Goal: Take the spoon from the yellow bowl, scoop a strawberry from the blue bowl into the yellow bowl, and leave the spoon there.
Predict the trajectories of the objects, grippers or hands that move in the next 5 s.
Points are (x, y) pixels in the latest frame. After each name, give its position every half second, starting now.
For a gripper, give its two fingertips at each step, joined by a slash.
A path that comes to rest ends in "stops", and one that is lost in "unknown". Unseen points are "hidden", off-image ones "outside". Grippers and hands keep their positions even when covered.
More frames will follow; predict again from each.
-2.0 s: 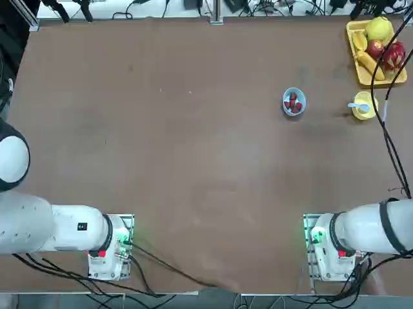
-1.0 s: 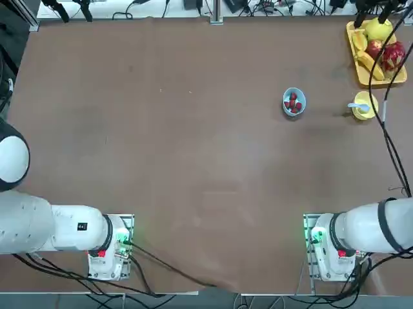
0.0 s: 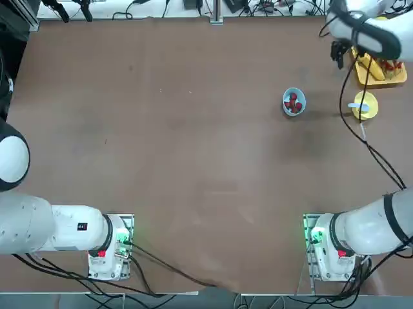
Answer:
right gripper: (340, 68)/(361, 59) (332, 83)/(350, 76) (337, 94)/(352, 84) (341, 104)/(351, 91) (346, 109)/(352, 95) (348, 112)/(351, 97) stops

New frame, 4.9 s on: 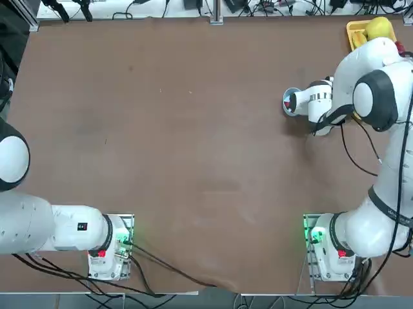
light blue plastic spoon: hidden hidden hidden hidden hidden hidden hidden (371, 77) (368, 74) (362, 68) (353, 66)
right gripper: (350, 112)/(351, 99) (350, 108)/(350, 103) (350, 107)/(350, 104) (350, 107)/(350, 104) (350, 106)/(350, 104) (353, 101)/(354, 99) (359, 92)/(360, 89) (364, 78)/(365, 76) (364, 67)/(366, 65) (360, 60)/(363, 58) (352, 57)/(355, 56)

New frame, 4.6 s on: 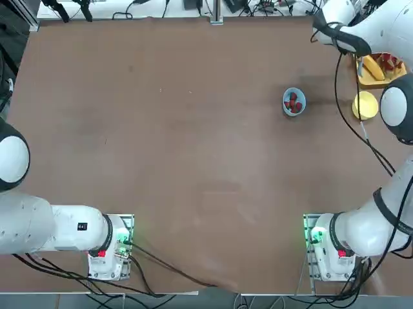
light blue plastic spoon: (360, 67) (350, 66) (340, 65) (330, 64) (325, 65) (318, 68) (310, 70) (307, 70) (308, 68) (303, 69) (296, 79)
right gripper: (359, 58)/(362, 57) (350, 56)/(353, 55) (341, 54)/(344, 54) (332, 53)/(335, 53) (326, 55)/(329, 55) (320, 57)/(323, 57) (313, 59)/(317, 60) (312, 59)/(316, 60) (312, 58)/(316, 59) (308, 61)/(312, 63) (301, 70)/(305, 72)

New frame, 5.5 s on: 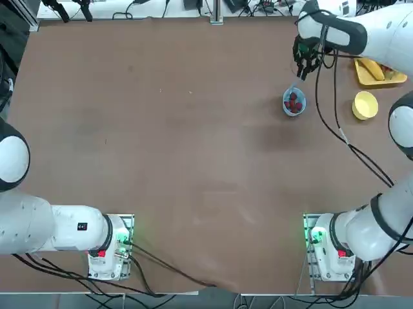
light blue plastic spoon: (293, 86) (292, 89) (291, 91) (291, 91) (291, 94) (290, 95) (290, 95) stops
right gripper: (299, 77)/(303, 80) (298, 80)/(301, 82) (297, 82)/(300, 84) (296, 83)/(299, 85) (295, 85)/(299, 87) (295, 87)/(298, 89) (295, 88)/(298, 90) (294, 89)/(298, 91) (294, 90)/(297, 92) stops

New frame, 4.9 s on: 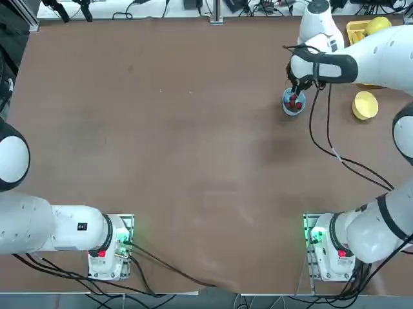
right gripper: (294, 93)/(297, 95) (295, 94)/(298, 95) (295, 94)/(298, 95) (293, 93)/(296, 93) (290, 93)/(293, 92) (285, 93)/(288, 92) (282, 97)/(285, 95) (281, 99)/(283, 96) (281, 102)/(282, 99) stops

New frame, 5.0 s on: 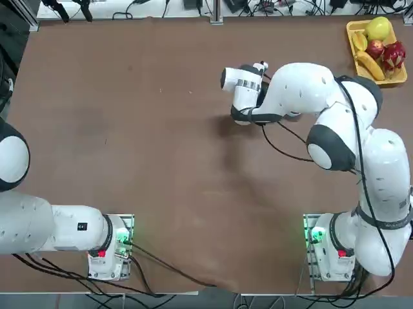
light blue plastic spoon: hidden hidden hidden hidden hidden hidden hidden hidden (356, 80) (363, 90) (367, 95)
red strawberry: hidden hidden hidden hidden hidden hidden hidden hidden (361, 83) (367, 93) (372, 98)
right gripper: (282, 103)/(283, 100) (282, 102)/(283, 100) (282, 102)/(283, 100) (282, 102)/(283, 99) (281, 101)/(282, 98) (283, 96)/(283, 94) (294, 80)/(296, 78) (316, 70)/(317, 68) (341, 75)/(343, 73) (356, 86)/(358, 83) (362, 89)/(365, 87)

